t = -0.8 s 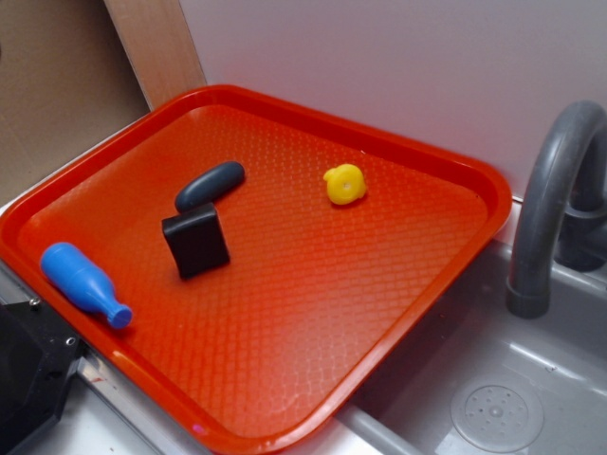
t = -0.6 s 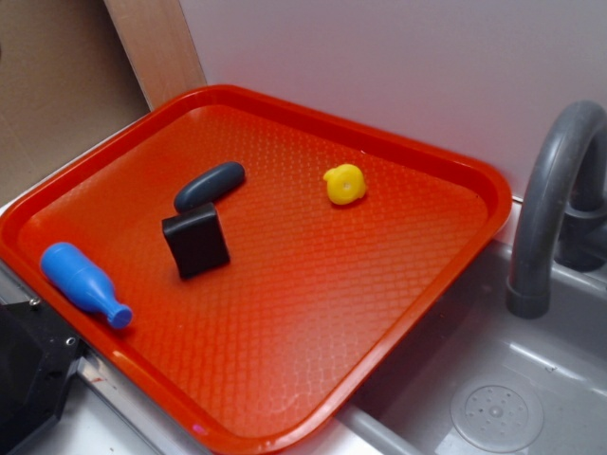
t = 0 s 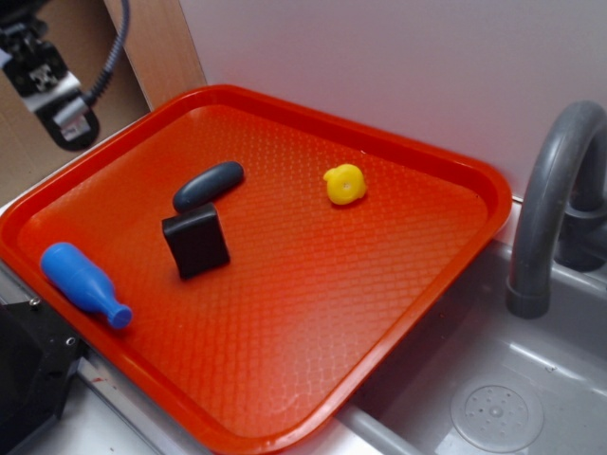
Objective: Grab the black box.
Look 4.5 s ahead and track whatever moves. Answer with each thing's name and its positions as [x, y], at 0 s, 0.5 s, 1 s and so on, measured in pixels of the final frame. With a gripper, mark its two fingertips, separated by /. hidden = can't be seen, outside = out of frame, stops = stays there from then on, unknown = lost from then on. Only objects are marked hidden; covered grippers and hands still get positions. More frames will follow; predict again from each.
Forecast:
black box: [196, 241] [196, 241] [202, 248] [198, 239] [196, 229] [204, 235] [204, 235] [188, 203] [162, 149] [117, 63]
robot's right gripper: [49, 90]/[82, 120] [159, 169]/[175, 208] [204, 225]/[220, 271] [206, 227]/[223, 267] [149, 132]/[164, 155] [121, 92]/[143, 116] [169, 168]/[187, 200] [212, 239]/[231, 278] [196, 198]/[208, 222] [104, 39]/[128, 53]

